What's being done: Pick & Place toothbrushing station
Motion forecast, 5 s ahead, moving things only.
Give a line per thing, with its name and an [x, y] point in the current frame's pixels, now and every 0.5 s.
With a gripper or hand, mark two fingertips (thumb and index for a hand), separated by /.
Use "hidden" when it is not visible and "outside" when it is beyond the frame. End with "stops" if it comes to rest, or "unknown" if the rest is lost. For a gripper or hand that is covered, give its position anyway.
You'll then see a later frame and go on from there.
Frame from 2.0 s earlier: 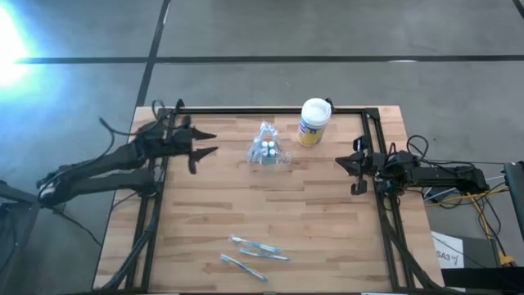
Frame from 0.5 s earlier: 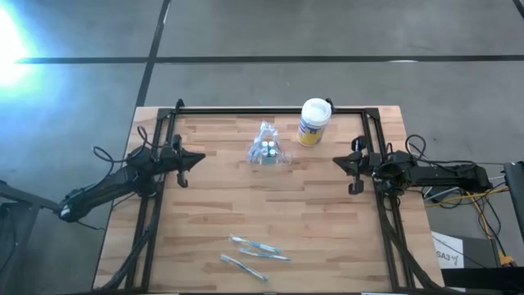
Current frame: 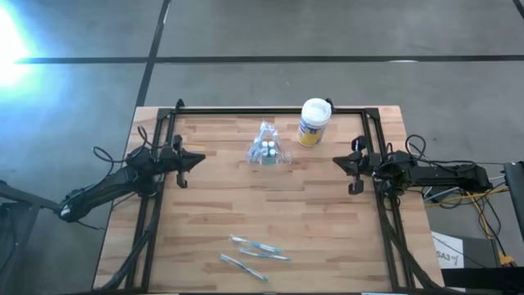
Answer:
blue wrapped toothbrush: [256, 245] [256, 245] [256, 245] [256, 245] [256, 245] [256, 245] [256, 244] [254, 240] [252, 233] [249, 224] [247, 225]
robot's right gripper: [333, 159]/[333, 159] [332, 154]/[332, 154] [332, 154]/[332, 154] [315, 165]/[315, 165] [270, 200]/[270, 198] [246, 238]/[249, 226] [251, 248]/[255, 237] [257, 245]/[258, 241] [252, 235]/[252, 234] [246, 225]/[246, 225] [247, 223]/[247, 223]

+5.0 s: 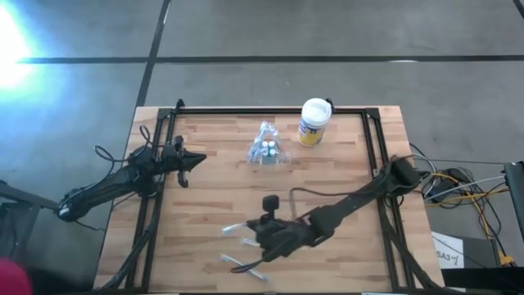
blue wrapped toothbrush: [247, 225] [271, 218] [286, 208] [283, 205] [282, 203] [282, 203] [282, 198] [282, 193] [282, 189] stops
robot's left gripper: [206, 158]/[206, 158] [206, 156]/[206, 157] [206, 157]/[207, 157] [207, 158]/[207, 158] [207, 158]/[207, 158] [208, 163]/[208, 164] [206, 165]/[205, 166] [218, 156]/[215, 167] [251, 167]/[245, 180] [272, 186]/[263, 198] [281, 184]/[274, 196]
robot's right gripper: [247, 223]/[247, 223] [269, 219]/[269, 218] [281, 206]/[281, 205] [281, 204]/[281, 203] [280, 202]/[280, 201] [280, 202]/[280, 201] [282, 192]/[282, 191] stops

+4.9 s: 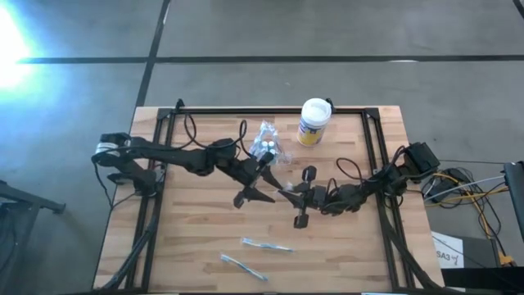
blue wrapped toothbrush: [284, 188] [285, 188] [283, 189] [281, 189] [281, 190] [264, 188] [225, 182] [200, 173] [199, 164] [200, 163] [199, 160]
robot's left gripper: [281, 184]/[274, 197] [277, 178]/[272, 191] [283, 177]/[278, 190] [285, 178]/[280, 190] [282, 186]/[281, 187] [270, 185]/[269, 186] [223, 180]/[222, 181] [202, 171]/[202, 173] [207, 161]/[206, 163] stops
robot's right gripper: [279, 190]/[279, 189] [279, 189]/[280, 189] [277, 189]/[277, 189] [275, 190]/[275, 189] [275, 190]/[275, 188] [274, 198]/[277, 184] [274, 199]/[277, 185] [294, 190]/[295, 185] [308, 178]/[308, 178] [323, 164]/[323, 164] [328, 161]/[328, 161]

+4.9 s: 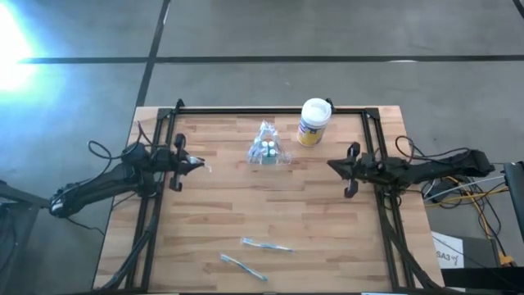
blue wrapped toothbrush: [199, 163] [198, 147] [222, 140] [245, 133] [251, 137] [252, 141] [252, 142] [251, 148] stops
robot's left gripper: [206, 161]/[206, 162] [205, 144]/[205, 145] [244, 132]/[244, 134] [252, 126]/[252, 127] [253, 133]/[254, 134] [255, 138]/[255, 139] [255, 138]/[255, 140] [254, 135]/[254, 145] [237, 134]/[237, 147] [204, 138]/[204, 139] [203, 153]/[203, 154]

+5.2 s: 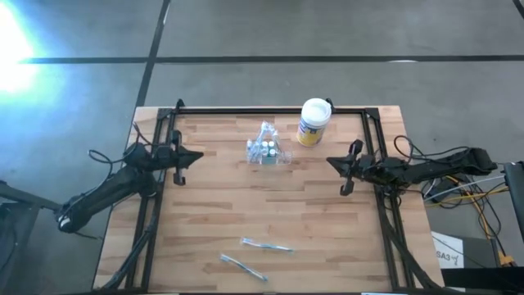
blue wrapped toothbrush: [267, 245] [267, 245] [267, 245] [267, 245] [267, 245] [267, 245] [266, 244] [256, 246] [258, 235] [287, 204] [324, 180]
hand on the left: outside outside outside outside outside outside [52, 10]/[50, 15] [23, 44]/[21, 49] [7, 65]/[3, 70] outside outside
robot's right gripper: [326, 159]/[326, 159] [303, 168]/[303, 168] [290, 197]/[290, 197] [273, 239]/[275, 231] [270, 254]/[271, 242] [269, 254]/[270, 242] [271, 248]/[271, 242] [268, 243]/[268, 243] [258, 239]/[258, 239] [292, 207]/[292, 206] [324, 182]/[324, 181]

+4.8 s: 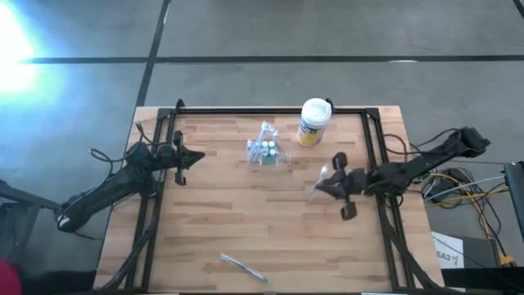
blue wrapped toothbrush: [318, 183] [336, 176] [342, 173] [342, 172] [342, 172] [340, 173] [339, 174] [338, 174] [334, 173] [319, 174] [289, 171]
robot's right gripper: [315, 187]/[315, 187] [336, 178]/[335, 178] [337, 180]/[337, 179] [337, 175]/[337, 174] [335, 176]/[335, 175] [333, 178]/[333, 177] [333, 179]/[333, 178] [332, 178]/[332, 177] [331, 176]/[332, 175] [316, 179]/[316, 178] [284, 170]/[284, 169]

